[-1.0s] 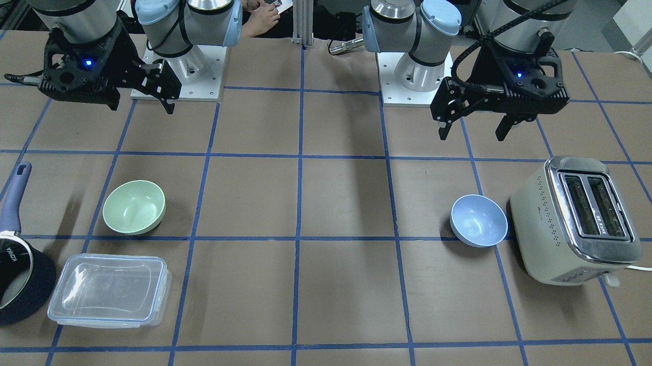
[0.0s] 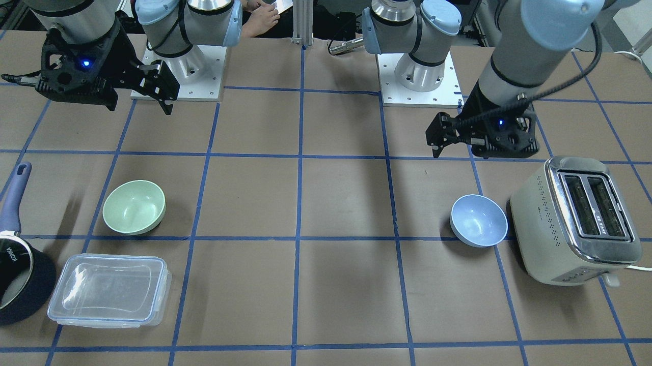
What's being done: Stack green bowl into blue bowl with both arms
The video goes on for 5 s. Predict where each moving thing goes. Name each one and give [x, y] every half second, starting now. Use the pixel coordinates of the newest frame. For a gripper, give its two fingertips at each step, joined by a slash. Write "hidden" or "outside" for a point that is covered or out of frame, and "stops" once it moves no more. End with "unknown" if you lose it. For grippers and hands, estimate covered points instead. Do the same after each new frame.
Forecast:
green bowl: [133, 206] [133, 206] [133, 206] [133, 206] [133, 206] [133, 206] [131, 209] [138, 208] [150, 205] [242, 207] [279, 208]
blue bowl: [479, 221] [479, 221] [479, 221] [457, 220] [406, 218] [356, 217] [313, 220] [300, 222] stops
robot's left gripper: [481, 157]/[437, 156] [480, 189]/[443, 190] [472, 211]/[439, 212] [455, 222]/[443, 222] [420, 229]/[418, 229] [330, 222]/[328, 222] [282, 222]/[280, 223] [287, 226]/[269, 228] [361, 226]/[318, 228] [448, 175]/[401, 172] [459, 147]/[410, 144]
robot's right gripper: [168, 112]/[117, 108] [129, 144]/[80, 136] [105, 189]/[62, 182] [123, 202]/[85, 196] [123, 210]/[88, 204] [121, 211]/[103, 208] [113, 209]/[110, 209] [103, 205]/[100, 205] [127, 207]/[124, 207] [214, 211]/[212, 211] [271, 212]/[269, 212]

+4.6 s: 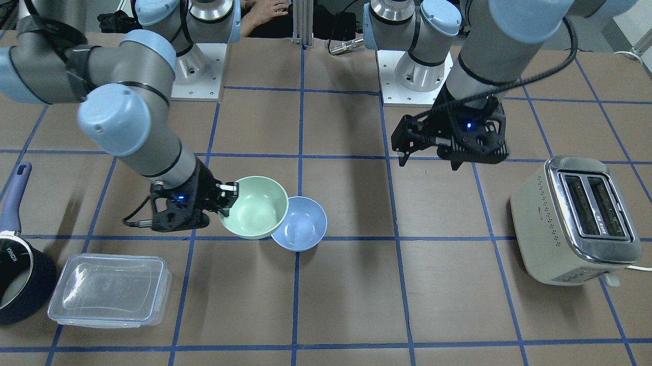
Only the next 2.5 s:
green bowl: [255, 207] [283, 208] [302, 210] [300, 213] [298, 217] [296, 220]
robot's left gripper: [450, 166]/[403, 163] [461, 148]/[412, 145] stops
robot's right gripper: [227, 211]/[225, 211] [274, 213]/[272, 213] [275, 212]/[273, 213] [277, 215]/[245, 219] [207, 189]/[162, 187] [159, 134]/[108, 127]

